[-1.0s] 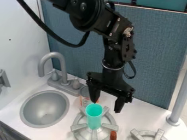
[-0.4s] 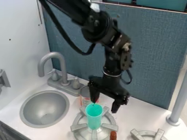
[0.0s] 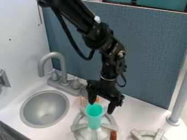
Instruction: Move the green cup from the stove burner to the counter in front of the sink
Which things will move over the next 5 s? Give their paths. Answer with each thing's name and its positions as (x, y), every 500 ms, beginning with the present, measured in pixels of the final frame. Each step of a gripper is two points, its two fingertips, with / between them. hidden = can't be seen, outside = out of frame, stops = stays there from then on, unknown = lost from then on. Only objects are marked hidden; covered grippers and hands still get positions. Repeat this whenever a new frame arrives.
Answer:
green cup: (94, 116) (94, 116) (94, 116) (94, 116) (94, 117) (86, 119) (75, 123) (64, 127) (57, 128) (54, 127) (56, 126)
robot gripper: (92, 104)/(109, 114) (92, 109)/(109, 118) (92, 113)/(109, 122) (93, 117)/(107, 125) (96, 121)/(102, 125) (89, 123)/(92, 126) (79, 126)/(82, 128) (68, 129)/(71, 131) (59, 129)/(65, 132) (55, 123)/(68, 126) (58, 107)/(76, 111)

